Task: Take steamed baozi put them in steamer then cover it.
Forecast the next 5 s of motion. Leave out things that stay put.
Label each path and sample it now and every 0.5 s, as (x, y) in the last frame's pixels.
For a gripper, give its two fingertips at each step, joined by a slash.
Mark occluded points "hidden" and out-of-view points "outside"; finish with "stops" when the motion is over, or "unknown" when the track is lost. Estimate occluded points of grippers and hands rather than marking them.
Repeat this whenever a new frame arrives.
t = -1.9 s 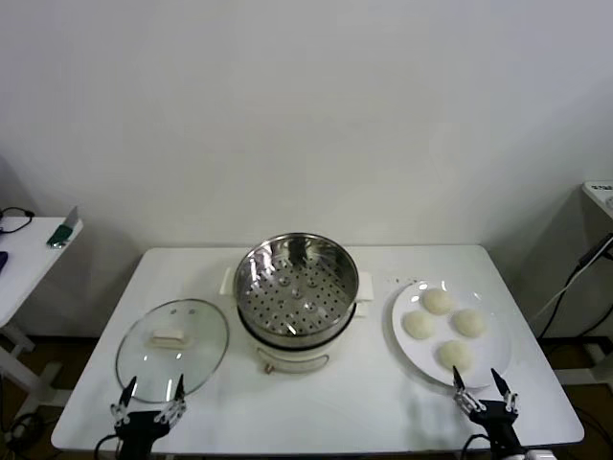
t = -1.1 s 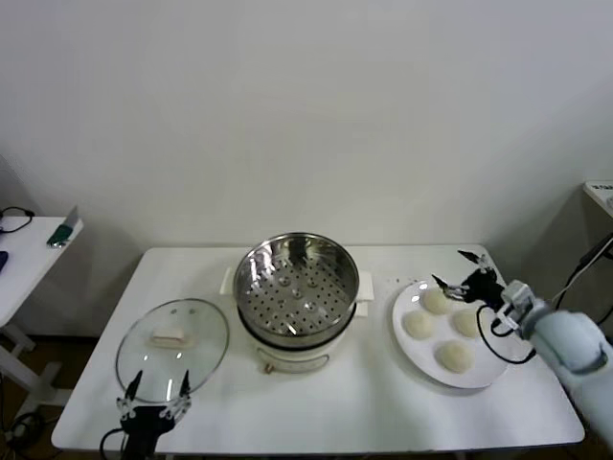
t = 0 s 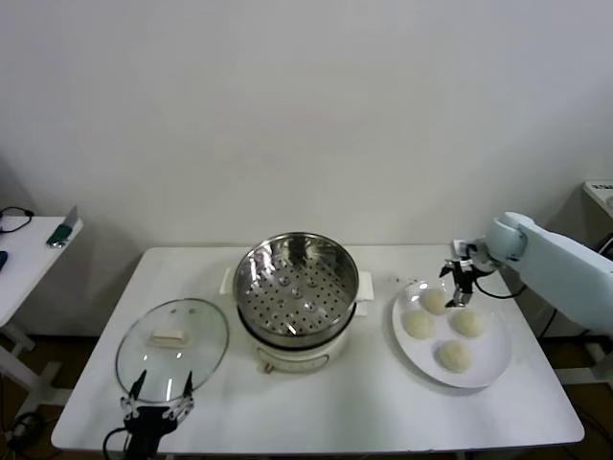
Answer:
white baozi: (437, 301) (437, 301) (433, 298) (395, 238) (317, 247) (308, 257) (299, 266) stops
robot's right gripper: (442, 280)/(447, 310) (440, 287)/(446, 314) (435, 280)/(442, 303) (366, 222)/(386, 243) (300, 244)/(328, 253) (288, 261)/(315, 265) (285, 262)/(318, 267) (340, 215)/(371, 236) (419, 262)/(434, 296) (426, 299)/(434, 331) (419, 307)/(425, 338)

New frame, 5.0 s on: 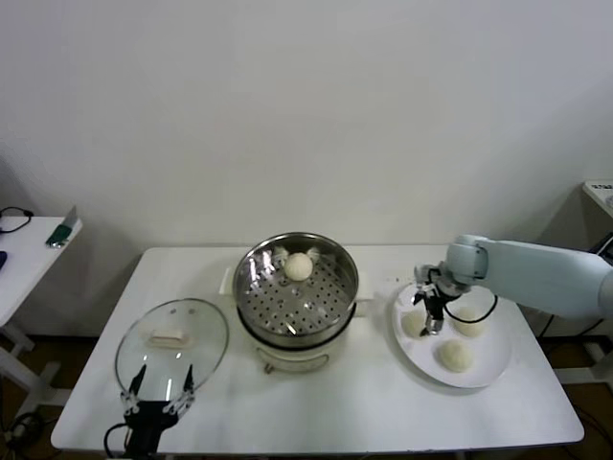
white baozi: (417, 324) (415, 322) (414, 272) (315, 229) (272, 268) (272, 277) (271, 287) stops
robot's right gripper: (419, 307)/(425, 338) (419, 312)/(424, 334) (406, 249)/(411, 272) (305, 224)/(309, 250) (275, 260)/(279, 286) (272, 275)/(276, 302) (299, 253)/(308, 286) (412, 276)/(424, 311) (451, 327)/(462, 363) (456, 337)/(464, 373) (455, 336)/(464, 366)

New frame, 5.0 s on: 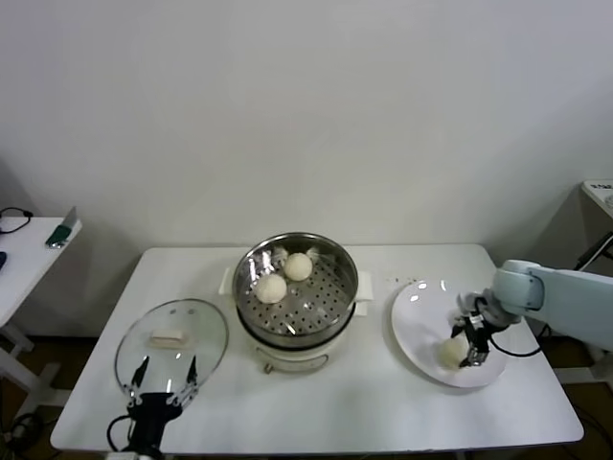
white baozi: (455, 353) (426, 300) (345, 271) (302, 302) (298, 308) (294, 314) stops
white baozi: (469, 322) (469, 322) (469, 322) (469, 322) (469, 322) (469, 322) (469, 322) (469, 322) (469, 322) (470, 318) (438, 264)
robot's right gripper: (455, 336)/(464, 366) (417, 266)/(435, 292) (325, 268)/(356, 285) (285, 304)/(317, 312) (278, 312)/(313, 319) (301, 277)/(337, 292) (421, 248)/(444, 278) (472, 288)/(486, 320) (472, 306)/(481, 338) (472, 309)/(478, 334) (441, 250)/(448, 276)

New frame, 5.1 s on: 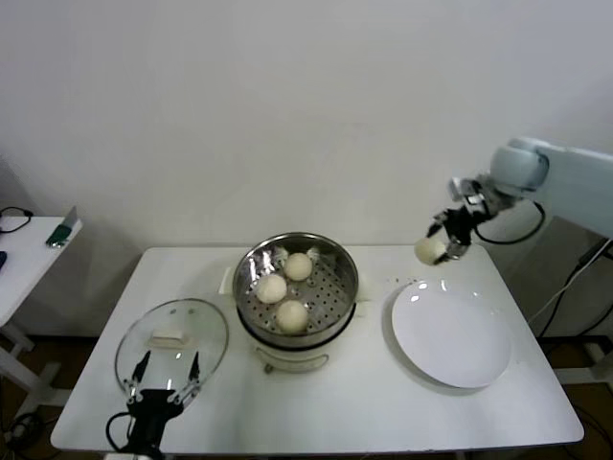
white baozi: (430, 250) (355, 258) (325, 276) (322, 290) stops
robot's left gripper: (148, 351)/(195, 351) (144, 345)/(192, 346) (142, 344)/(189, 345) (142, 344)/(190, 344) (142, 343)/(189, 344) (141, 339)/(189, 340) (144, 331)/(191, 334) (126, 329)/(175, 335) (112, 328)/(153, 341) (142, 337)/(163, 354) (156, 323)/(169, 341)
robot's right gripper: (425, 236)/(433, 263) (343, 236)/(351, 266) (327, 265)/(334, 294) (328, 274)/(334, 304) (327, 263)/(332, 297) (340, 193)/(328, 225) (413, 184)/(386, 205) (467, 257)/(435, 269) (479, 326)/(445, 334) (484, 338)/(448, 345) (493, 345)/(455, 350)

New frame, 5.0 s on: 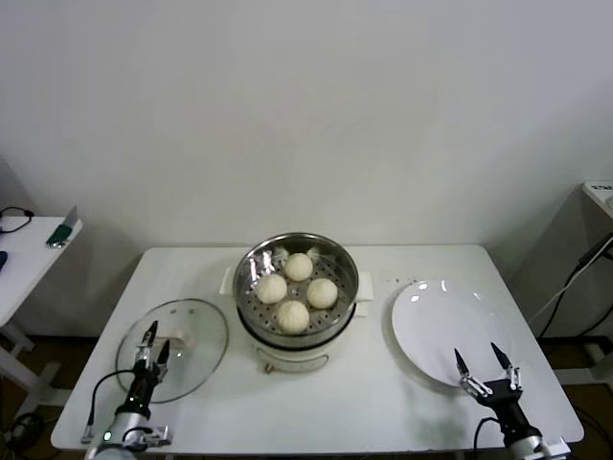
glass lid with white handle: (172, 350) (172, 350) (163, 344) (148, 314) (166, 282) (226, 277) (286, 273) (297, 278) (296, 283) stops
robot's left gripper: (156, 323)/(169, 341) (159, 318)/(164, 330) (160, 322)/(161, 324) (124, 289)/(125, 291) (144, 245)/(146, 247) (222, 236)/(223, 239) (278, 237)/(279, 240) (286, 246)/(287, 248) (285, 249)/(286, 251) (286, 248)/(287, 256) (278, 243)/(286, 268)
robot's right gripper: (493, 345)/(455, 350) (496, 347)/(459, 351) (496, 344)/(458, 348) (499, 341)/(460, 345) (492, 336)/(454, 341) (491, 329)/(453, 333) (496, 327)/(458, 331) (500, 325)/(461, 327) (503, 323)/(464, 326) (502, 323)/(463, 325) (495, 322)/(457, 324)

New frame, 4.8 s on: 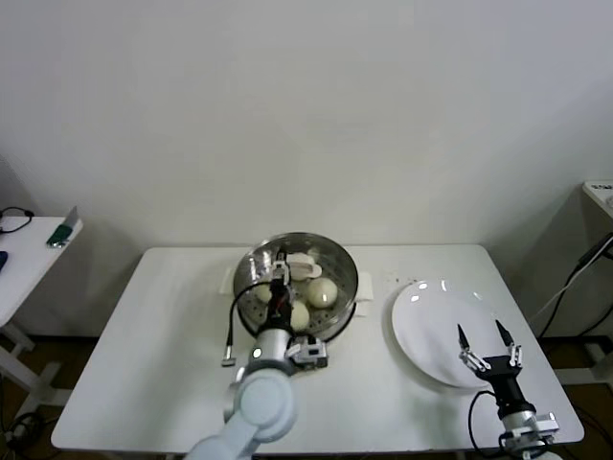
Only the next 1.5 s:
robot's left gripper: (284, 247)/(287, 265) (249, 238)/(272, 266) (147, 273)/(190, 285) (124, 315)/(168, 317)

